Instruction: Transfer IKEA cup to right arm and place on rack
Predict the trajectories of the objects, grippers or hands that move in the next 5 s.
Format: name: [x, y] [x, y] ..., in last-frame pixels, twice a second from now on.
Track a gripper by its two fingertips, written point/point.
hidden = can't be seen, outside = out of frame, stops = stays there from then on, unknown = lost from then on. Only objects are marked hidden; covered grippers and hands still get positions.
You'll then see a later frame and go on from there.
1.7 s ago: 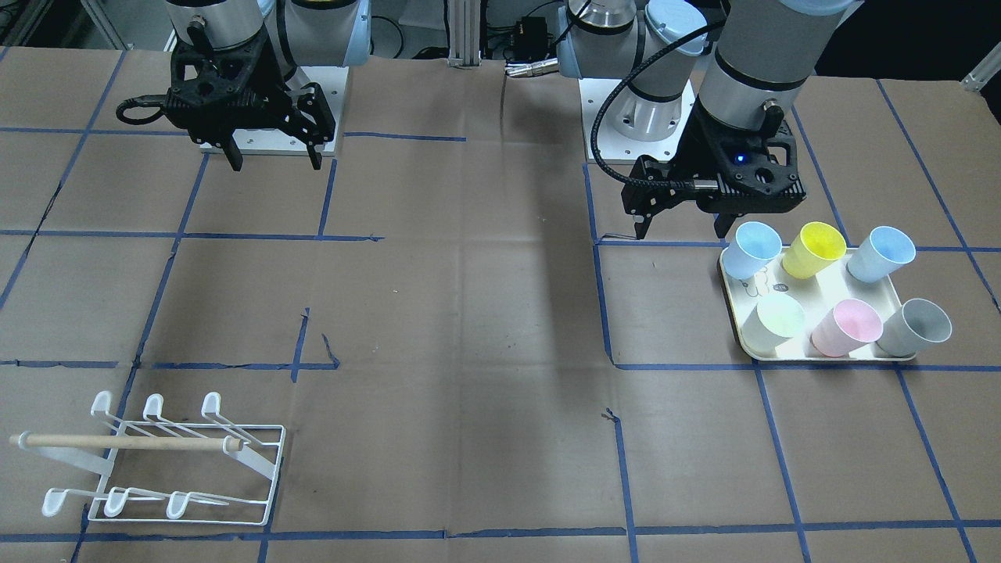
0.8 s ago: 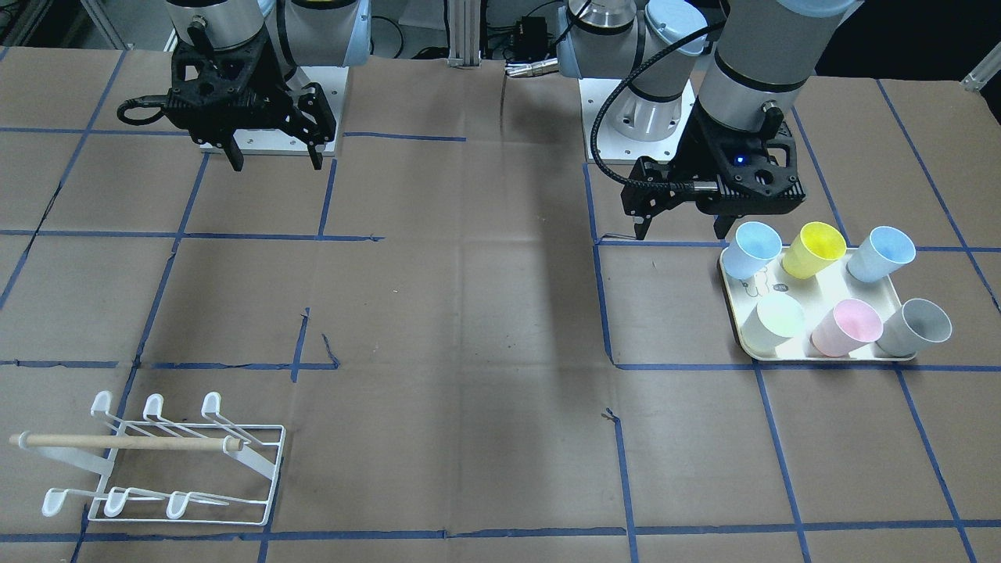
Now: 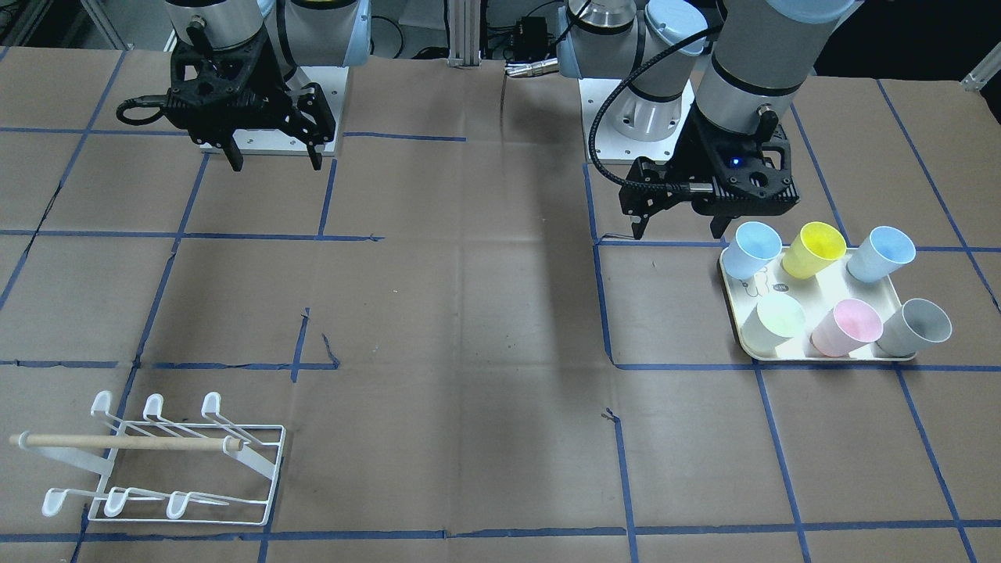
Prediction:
white cup: [773, 322] [773, 322] [773, 322] [773, 322] [773, 322] [773, 322] [773, 322] [773, 322] [792, 301] [819, 270] [802, 273]
robot's left gripper: [719, 235]/[647, 236] [794, 241]/[725, 242] [838, 253]/[774, 252] [819, 292]/[759, 292] [794, 315]/[738, 315] [786, 319]/[732, 319] [785, 321]/[735, 320] [771, 322]/[760, 323] [785, 316]/[783, 317] [810, 265]/[808, 265] [796, 249]/[795, 249]
robot's right gripper: [315, 166]/[244, 167] [316, 167]/[245, 168] [316, 167]/[245, 169] [317, 167]/[245, 169] [317, 167]/[245, 169] [316, 167]/[245, 168] [316, 167]/[245, 168] [316, 167]/[244, 168] [315, 167]/[243, 168] [316, 167]/[245, 168] [329, 191]/[260, 191]

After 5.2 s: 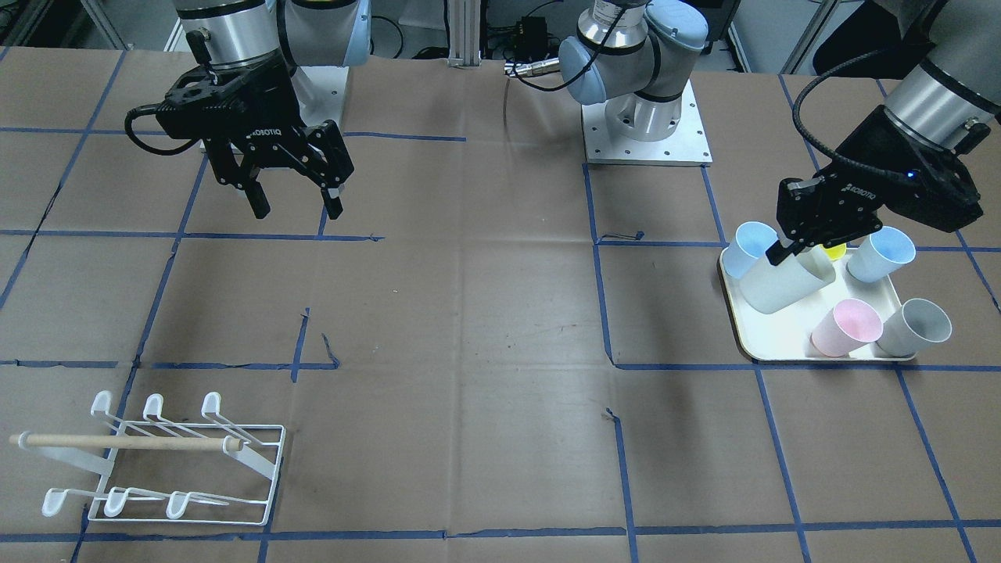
white cup: [787, 280] [748, 302] [700, 312] [632, 294] [586, 288] [553, 288] [522, 288] [521, 286] stops
robot's left gripper: [776, 260]/[775, 260] [743, 268]/[742, 267] [682, 289]/[680, 288] [612, 264]/[611, 262] [555, 264]/[554, 262] [520, 257]/[519, 256] [518, 256]/[517, 254] [516, 255]/[515, 253] [515, 254]/[514, 253] stops
robot's right gripper: [333, 214]/[267, 214] [343, 225]/[285, 234] [354, 196]/[333, 214] [367, 192]/[372, 204] [383, 233]/[395, 237] [412, 257]/[426, 252] [427, 275]/[437, 266] [475, 283]/[476, 275] [485, 282]/[484, 274] [501, 291]/[498, 282] [509, 297]/[504, 287]

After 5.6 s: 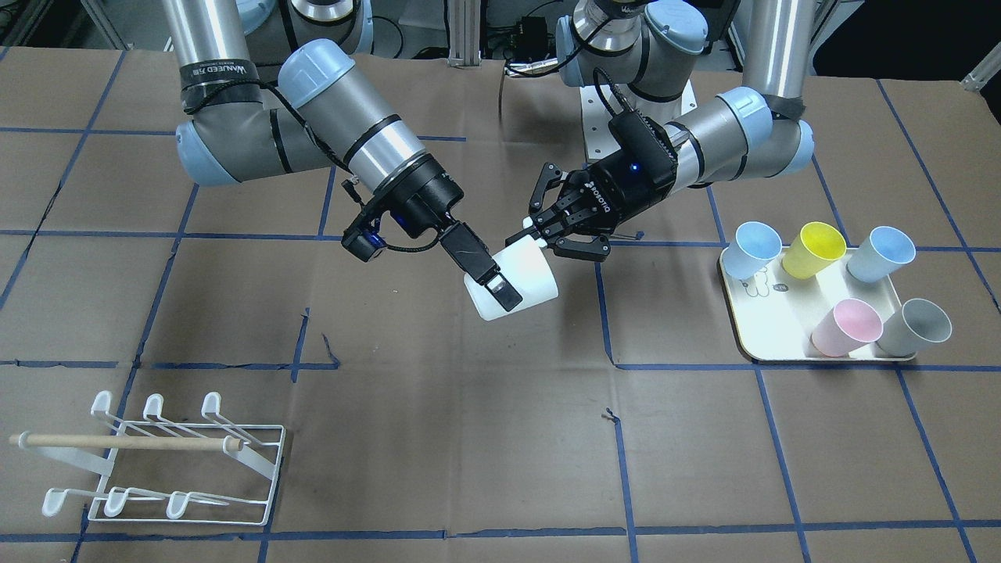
white cup: [511, 280] [511, 280] [496, 288] [471, 303] [440, 319] [317, 369] [239, 415] [185, 459] [140, 498] [159, 500] [179, 502]
robot's left gripper: [508, 251]/[507, 249] [508, 251]/[506, 248] [517, 264]/[499, 233] [558, 280]/[515, 217] [628, 317]/[573, 259] [705, 386]/[638, 350] [712, 391]/[641, 375] [709, 290]/[639, 286] [729, 210]/[657, 211] [735, 188]/[665, 187] [760, 173]/[694, 173]
robot's right gripper: [511, 301]/[506, 291] [514, 302]/[509, 294] [514, 301]/[510, 294] [508, 307]/[505, 299] [445, 343]/[445, 337] [318, 386]/[301, 396] [232, 425]/[180, 439] [182, 487]/[115, 500] [164, 513]/[101, 522] [171, 518]/[108, 527] [191, 506]/[130, 515]

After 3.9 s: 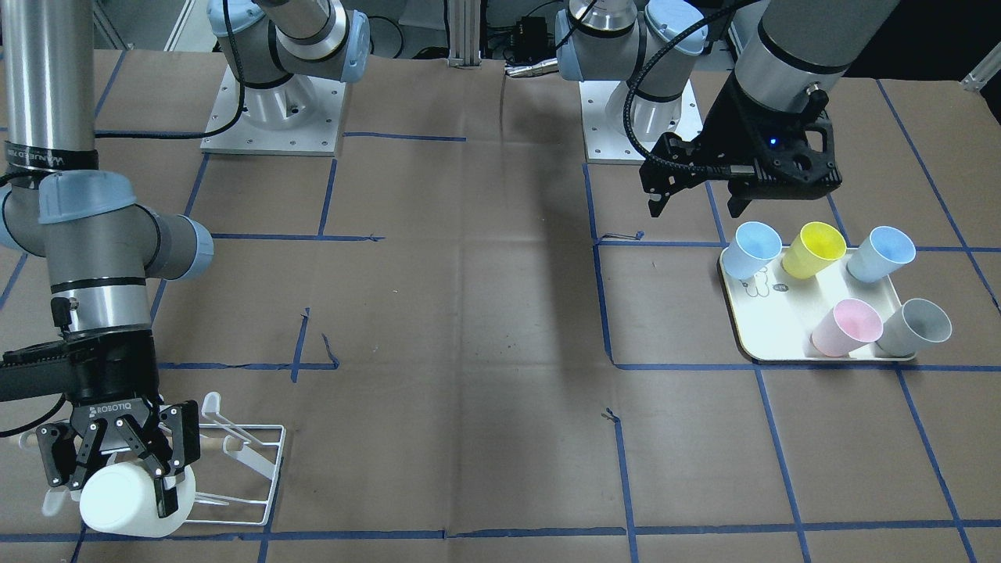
white cup: [138, 497] [157, 500] [177, 502] [192, 504] stops
light blue cup: [751, 250] [751, 250] [751, 250] [751, 250] [751, 250] [751, 250] [751, 250] [751, 250] [787, 242] [824, 233] [862, 225]
robot's left gripper: [727, 215]/[655, 215] [733, 190]/[662, 190] [758, 174]/[692, 174] [765, 178]/[706, 178] [783, 198]/[727, 196] [772, 232]/[720, 229] [756, 241]/[707, 237] [752, 241]/[711, 238] [737, 240]/[735, 240] [774, 241]/[773, 241] [840, 210]/[838, 210]
robot's right gripper: [165, 511]/[102, 521] [168, 518]/[106, 528] [190, 507]/[130, 517] [197, 496]/[118, 509] [200, 470]/[122, 484] [246, 381]/[205, 400] [293, 286]/[302, 310] [308, 282]/[325, 299] [310, 285]/[327, 300] stops

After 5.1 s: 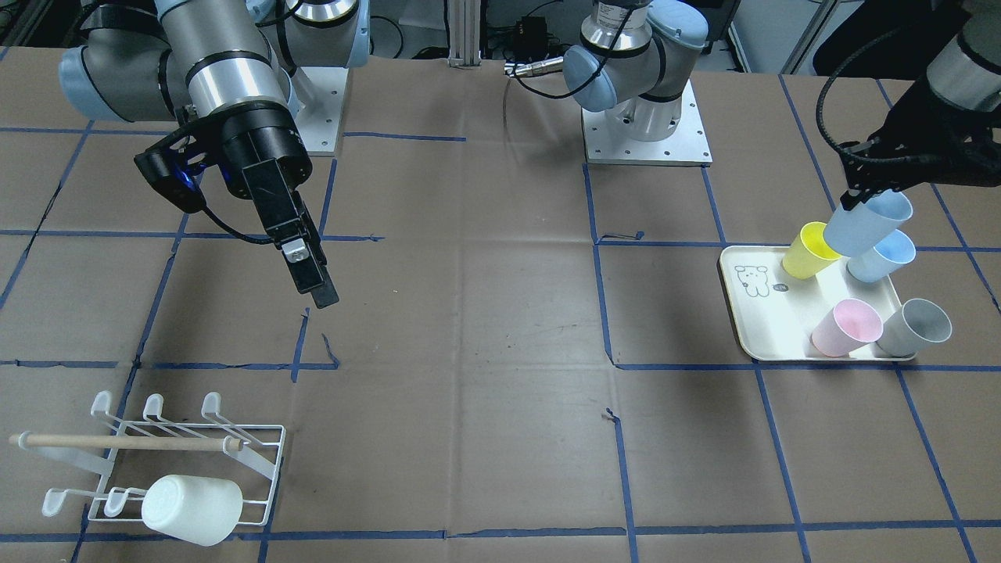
light blue cup: [866, 224] [812, 259] [757, 295] [703, 331] [641, 330] [579, 325] [534, 319] [519, 310] [505, 302] stops
robot's left gripper: [846, 207]/[844, 207] [837, 233]/[836, 232] [784, 279]/[782, 278] [689, 294]/[687, 293] [618, 330]/[617, 328] [566, 315]/[565, 314] [521, 282]/[520, 280] [504, 273]/[503, 271] stops
robot's right gripper: [311, 289]/[328, 303] [312, 290]/[328, 303] [315, 291]/[330, 304] [320, 302]/[334, 310] [329, 323]/[341, 324] [370, 336]/[378, 332] [424, 349]/[427, 340] [456, 341]/[453, 335] [466, 336]/[462, 330] [468, 338]/[463, 330] [481, 330]/[474, 324]

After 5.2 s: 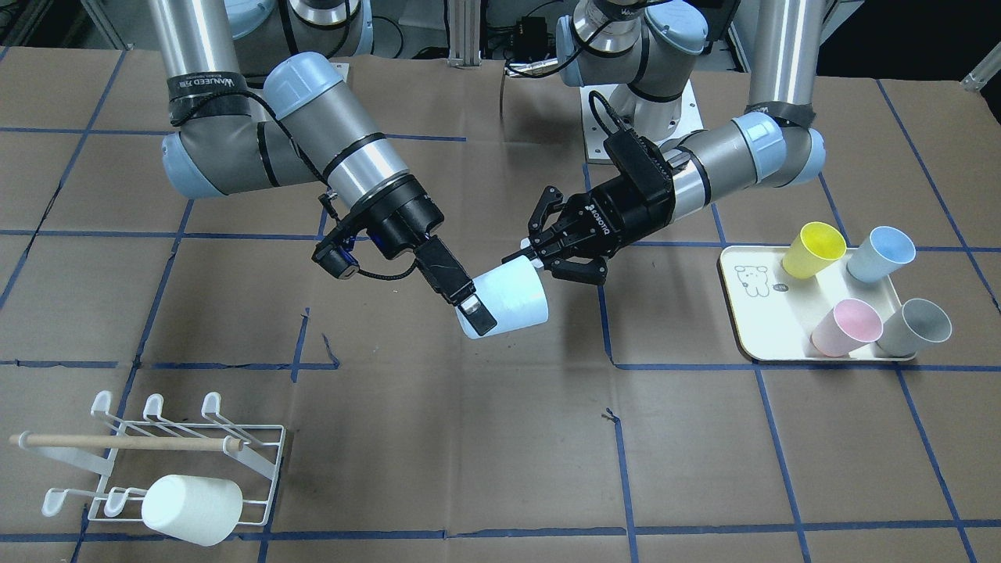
light blue cup: [502, 300] [502, 300] [502, 300] [502, 300] [499, 302] [490, 307] [480, 312] [369, 360] [222, 402] [71, 436] [51, 461]
robot's left gripper: [504, 271]/[503, 269] [504, 270]/[503, 269] [504, 270]/[503, 268] [505, 272]/[503, 266] [520, 290]/[497, 247] [555, 303]/[516, 239] [637, 328]/[584, 266] [719, 383]/[649, 328] [730, 401]/[650, 377] [721, 297]/[648, 293] [731, 215]/[658, 215]
robot's right gripper: [489, 325]/[481, 319] [503, 315]/[492, 311] [508, 318]/[498, 314] [509, 319]/[500, 316] [509, 319]/[500, 316] [508, 318]/[499, 316] [496, 328]/[489, 324] [377, 384]/[373, 383] [242, 419]/[214, 429] [109, 448]/[45, 460] [30, 505]/outside

